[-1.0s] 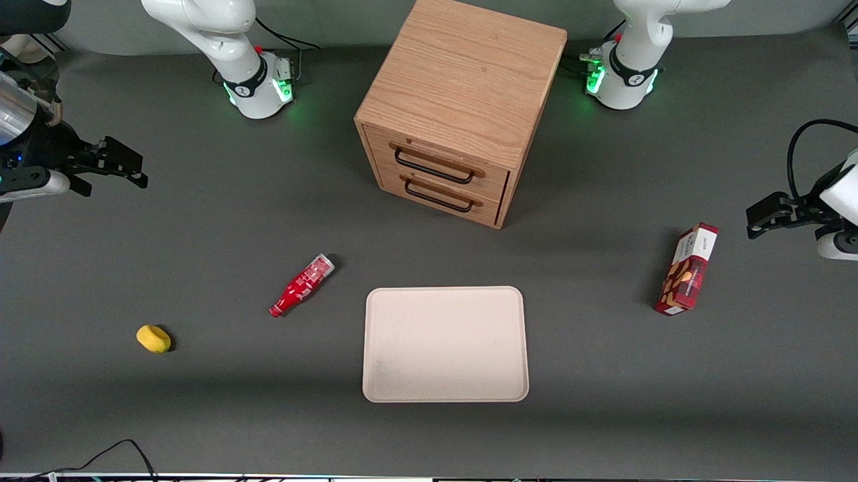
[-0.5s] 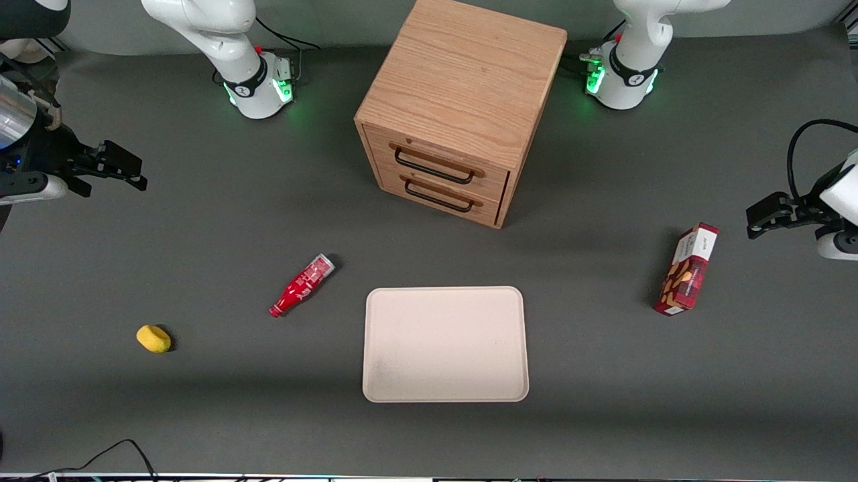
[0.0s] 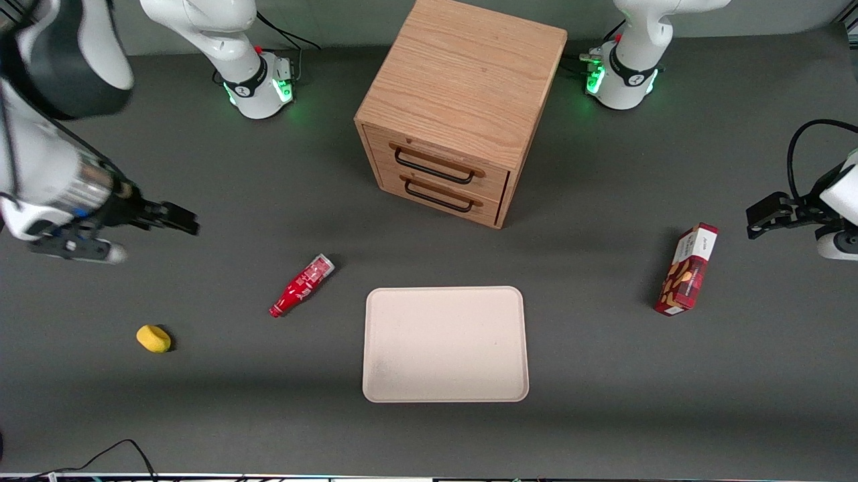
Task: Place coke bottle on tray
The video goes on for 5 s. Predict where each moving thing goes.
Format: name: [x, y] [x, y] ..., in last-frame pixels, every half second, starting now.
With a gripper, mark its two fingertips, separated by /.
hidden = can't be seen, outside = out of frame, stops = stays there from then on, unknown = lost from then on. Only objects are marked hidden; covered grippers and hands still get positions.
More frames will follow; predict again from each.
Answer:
red coke bottle: [303, 285] [303, 285] [303, 285] [303, 285] [301, 289] [303, 297] [331, 311] [366, 332] [380, 333] stops
gripper: [156, 226]/[199, 231] [256, 252]/[290, 270] [288, 268]/[315, 291] [297, 274]/[321, 296] [303, 279]/[316, 292] [287, 288]/[303, 302] [311, 305]/[333, 312] [356, 326]/[378, 323] [371, 329]/[392, 326] [370, 330]/[396, 327] [365, 331]/[400, 327]

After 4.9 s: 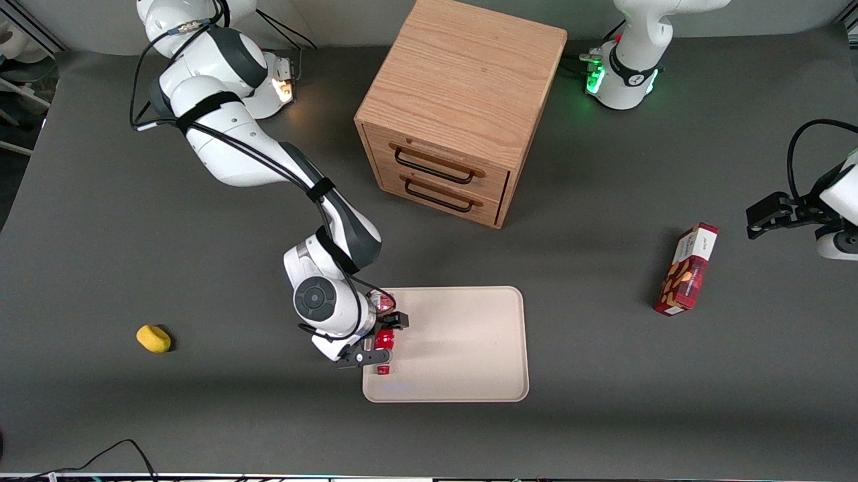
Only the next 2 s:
gripper: [365, 331]/[400, 327] [361, 338]/[397, 334] [265, 326]/[308, 327] [171, 249]/[219, 251] [128, 214]/[176, 215]

